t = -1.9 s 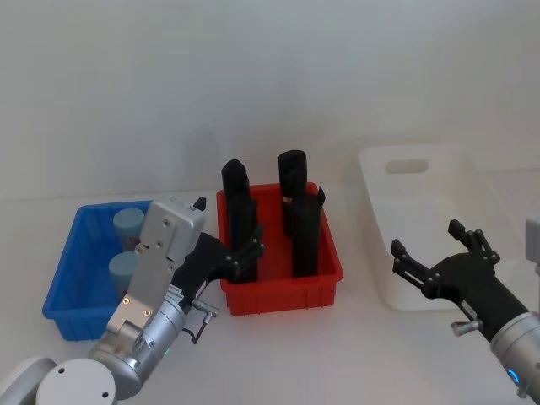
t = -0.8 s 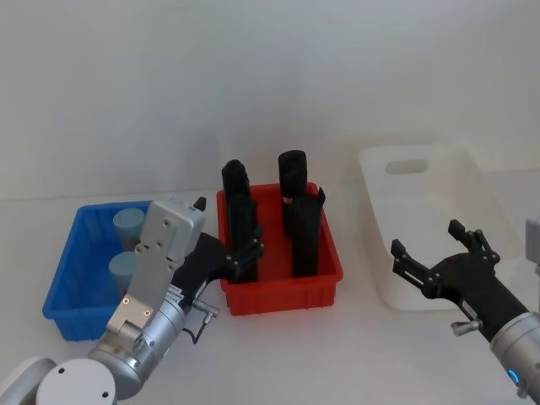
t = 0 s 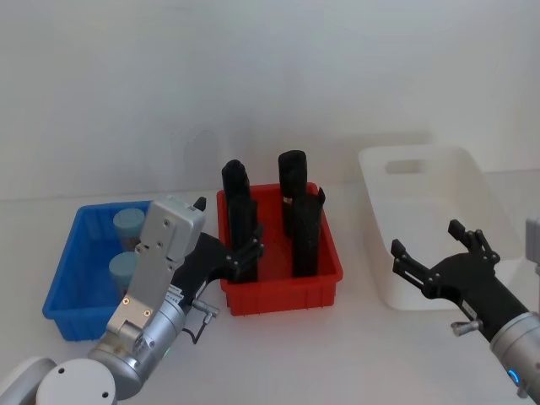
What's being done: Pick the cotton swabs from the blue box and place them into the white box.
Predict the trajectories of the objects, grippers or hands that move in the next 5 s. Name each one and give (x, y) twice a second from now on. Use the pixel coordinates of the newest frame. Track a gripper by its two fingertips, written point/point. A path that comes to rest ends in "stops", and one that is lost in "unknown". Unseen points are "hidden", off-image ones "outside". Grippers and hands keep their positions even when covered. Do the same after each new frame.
cotton swab jar with light blue lid: (129, 278) (129, 278) (129, 278) hidden hidden hidden hidden (129, 278) (129, 278) (128, 277) (134, 260)
robot's left gripper: (202, 205)/(257, 231) (202, 205)/(257, 231) (200, 204)/(255, 230) (171, 208)/(225, 230) (132, 221)/(184, 236) (109, 237)/(159, 250) (101, 250)/(150, 261) (102, 256)/(150, 266) (100, 260)/(146, 270) (107, 262)/(143, 270) (110, 252)/(141, 260)

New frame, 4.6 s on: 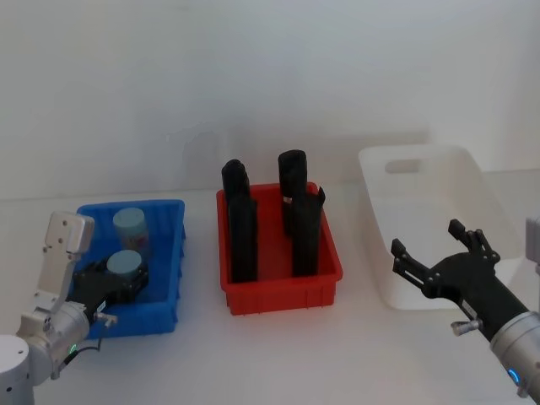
cotton swab jar with light blue lid: (128, 277) (136, 256) (144, 235) (173, 213) (213, 201) (232, 197) (237, 196) stops
robot's left gripper: (109, 262)/(141, 270) (109, 248)/(141, 256) (121, 215)/(153, 226) (155, 189)/(187, 205) (199, 172)/(228, 192) (218, 167)/(245, 188) (223, 165)/(251, 187) stops
robot's right gripper: (395, 245)/(450, 225) (395, 245)/(450, 225) (395, 245)/(450, 225) (395, 245)/(450, 225) (395, 245)/(450, 225) (395, 245)/(450, 225) (394, 245)/(448, 224) (379, 239)/(428, 210) (339, 229)/(380, 192) (299, 234)/(331, 192) (271, 241)/(298, 198)

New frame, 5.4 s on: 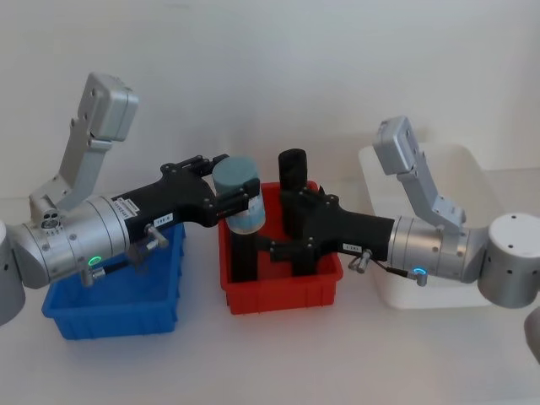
cotton swab jar with light blue lid: (240, 195) (240, 195) (240, 195) (238, 196) (235, 197) (247, 191) (260, 185) (295, 172) (335, 157) (378, 148) (419, 160)
robot's right gripper: (255, 241)/(279, 198) (244, 237)/(266, 194) (235, 232)/(256, 191) (230, 227)/(243, 199) (229, 227)/(241, 200) (232, 226)/(245, 199) (248, 216)/(262, 192) (281, 197)/(299, 176) (319, 180)/(342, 162) (362, 169)/(389, 155) (405, 169)/(435, 160)

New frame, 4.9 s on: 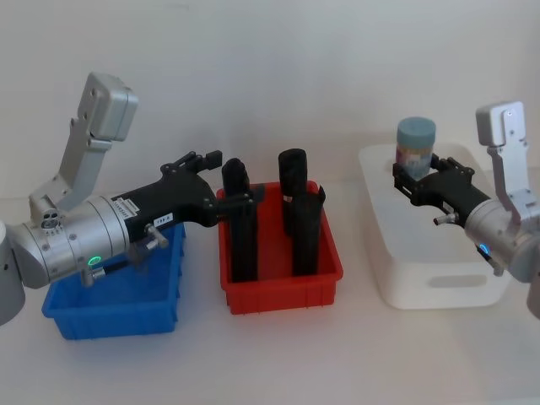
cotton swab jar with light blue lid: (414, 149) (439, 201) (460, 252) stops
robot's left gripper: (218, 160)/(259, 193) (218, 160)/(259, 193) (218, 160)/(259, 193) (218, 160)/(259, 193) (218, 160)/(259, 193) (218, 165)/(259, 198) (214, 179)/(260, 210) (209, 192)/(259, 221) (203, 203)/(257, 229) stops
robot's right gripper: (397, 168)/(426, 158) (437, 182)/(468, 176) (444, 190)/(489, 183) (447, 180)/(498, 172) (452, 167)/(505, 158) (448, 172)/(501, 163) (431, 194)/(484, 182) (415, 217)/(468, 202) (399, 240)/(453, 221) (395, 245)/(450, 225) (395, 245)/(450, 225)

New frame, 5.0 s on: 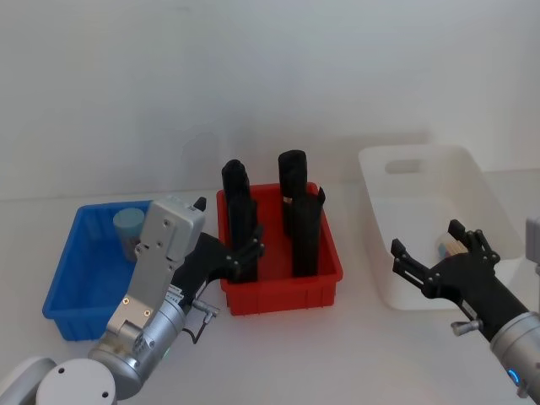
black folded umbrella: (306, 235) (306, 235) (306, 235) (306, 235) (306, 235) (306, 235) (304, 234) (304, 226) (319, 192) (357, 179) (394, 166)
robot's right gripper: (395, 245)/(450, 225) (392, 243)/(446, 223) (363, 237)/(413, 215) (322, 231)/(366, 205) (297, 229)/(337, 202) (289, 226)/(327, 200) (285, 220)/(310, 202) (288, 208)/(308, 194) (305, 171)/(327, 157) (348, 135)/(374, 121) (386, 129)/(414, 117)

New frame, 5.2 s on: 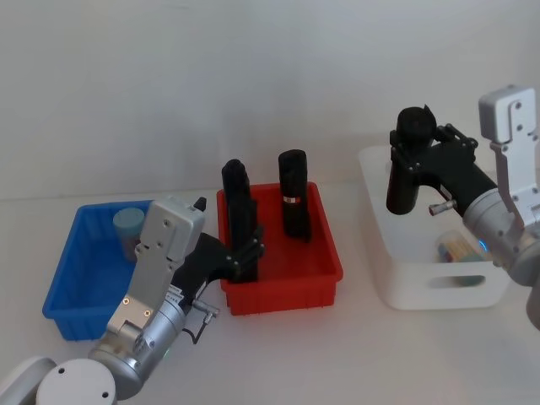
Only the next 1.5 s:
black folded umbrella: (409, 160) (417, 177) (418, 217) (409, 218)
robot's right gripper: (394, 135)/(421, 123) (404, 153)/(430, 142) (402, 162)/(439, 148) (399, 166)/(449, 147)

